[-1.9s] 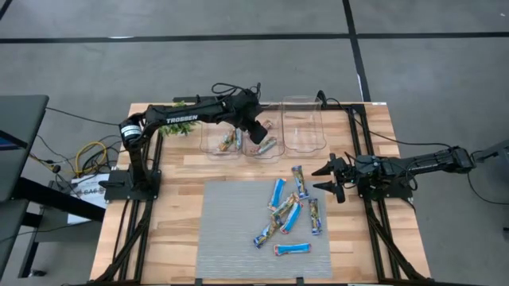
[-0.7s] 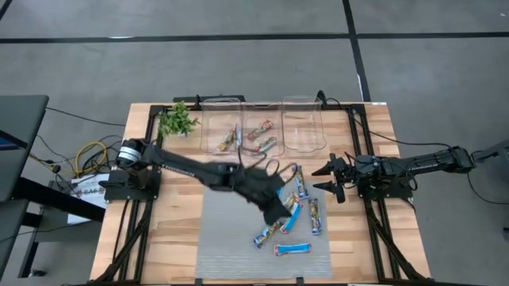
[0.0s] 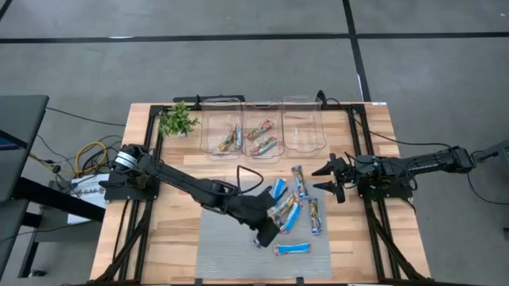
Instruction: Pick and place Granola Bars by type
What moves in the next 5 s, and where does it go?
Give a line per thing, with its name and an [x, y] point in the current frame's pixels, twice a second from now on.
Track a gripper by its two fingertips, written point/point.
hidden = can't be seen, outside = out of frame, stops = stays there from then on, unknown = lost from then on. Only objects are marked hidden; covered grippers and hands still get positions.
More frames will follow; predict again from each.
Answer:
granola bar with dark blue ends: [268, 232] [268, 232] [268, 232] [269, 231] [271, 229] [275, 228] [287, 223] [307, 210] [318, 194] [315, 151] [306, 117]
robot's left gripper: [280, 230]/[281, 231] [270, 229]/[272, 230] [265, 226]/[269, 233] [265, 232]/[271, 243] [266, 228]/[271, 235] [269, 236]/[270, 238] [279, 232]/[280, 234] [306, 220]/[307, 222] [315, 201]/[316, 203] [313, 160]/[314, 161] [301, 119]/[302, 119]

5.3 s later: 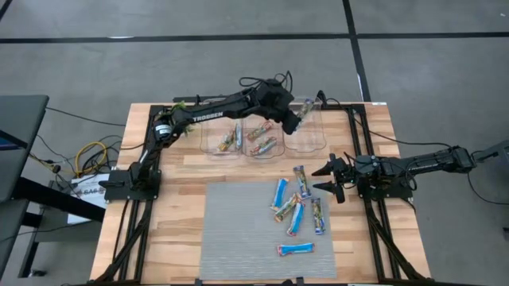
granola bar with dark blue ends: [302, 114] [301, 116] [299, 122] [297, 127] stops
robot's left gripper: [299, 118]/[301, 119] [297, 121]/[298, 123] [299, 119]/[302, 125] [307, 143]/[308, 149] [311, 184]/[312, 191] [303, 221]/[303, 228] [258, 223]/[258, 228] [216, 203]/[216, 209] [210, 195]/[209, 201] [210, 185]/[208, 192] [205, 179]/[203, 186]

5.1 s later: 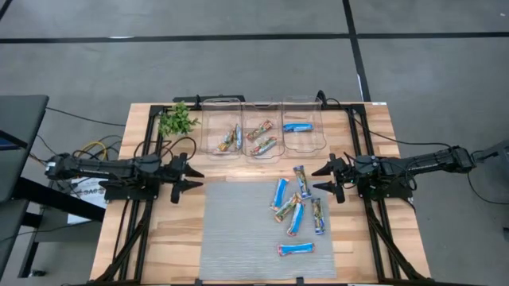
granola bar with dark blue ends: [302, 182] [302, 182] [302, 182] [302, 182] [302, 182] [302, 182] [302, 182] [302, 182] [302, 182] [302, 182] [297, 173]
robot's left gripper: [205, 177]/[203, 184] [201, 167]/[200, 175] stops
robot's right gripper: [313, 186]/[312, 176] [313, 186]/[312, 176] [313, 186]/[312, 176] [313, 186]/[312, 176] [313, 186]/[312, 176] [313, 186]/[311, 174] [308, 179]/[309, 178] [299, 185]/[306, 181] [297, 182]/[306, 177] [297, 181]/[304, 178] [296, 178]/[297, 178]

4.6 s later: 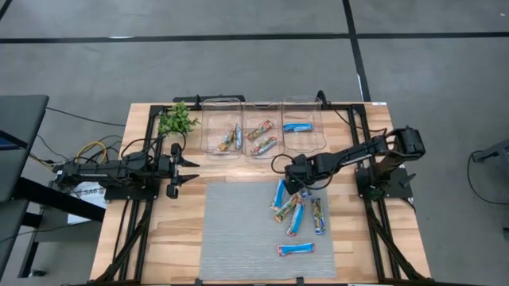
granola bar with dark blue ends: [302, 182] [296, 170] [289, 159] [296, 139] [312, 121] [311, 122] [308, 122] stops
robot's right gripper: [298, 181]/[303, 178] [293, 176]/[293, 176] [281, 155]/[282, 154] [289, 132]/[290, 132] [314, 115]/[316, 115] [306, 125]/[310, 124] [299, 132]/[307, 127] [297, 179]/[302, 176] [318, 212]/[327, 208] [318, 213]/[326, 209] [314, 213]/[323, 209]

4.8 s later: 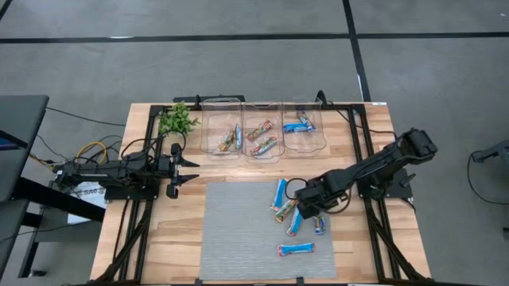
granola bar with dark blue ends: [318, 216] [312, 215] [306, 214] [289, 189] [284, 143] [301, 120] [302, 125] [302, 127] stops
robot's right gripper: [315, 212]/[323, 209] [314, 213]/[321, 209] [306, 210]/[307, 210] [287, 183]/[288, 182] [283, 134]/[284, 133] [305, 115]/[306, 114] [308, 124]/[312, 122] [296, 129]/[302, 124] [285, 161]/[282, 151] [284, 182]/[279, 175] [282, 189]/[276, 183]

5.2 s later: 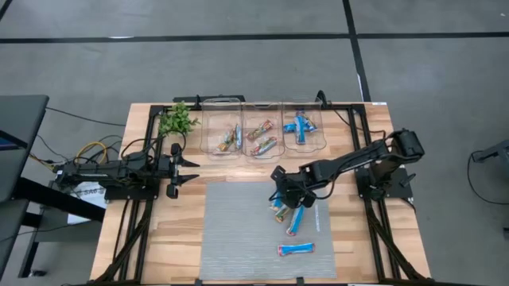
blue granola bar with orange ends: [280, 194] [280, 194] [273, 193] [265, 191] [258, 190] [251, 174] [241, 152] [224, 132] [221, 129] [222, 133] [222, 134]
robot's right gripper: [286, 193]/[279, 188] [287, 196]/[278, 189] [282, 197]/[276, 192] [277, 198]/[276, 197] [256, 191]/[256, 191] [247, 175]/[247, 174] [238, 151]/[238, 151] [218, 125]/[218, 125] [224, 135]/[224, 135] [223, 136]/[225, 132] [220, 150]/[219, 143]

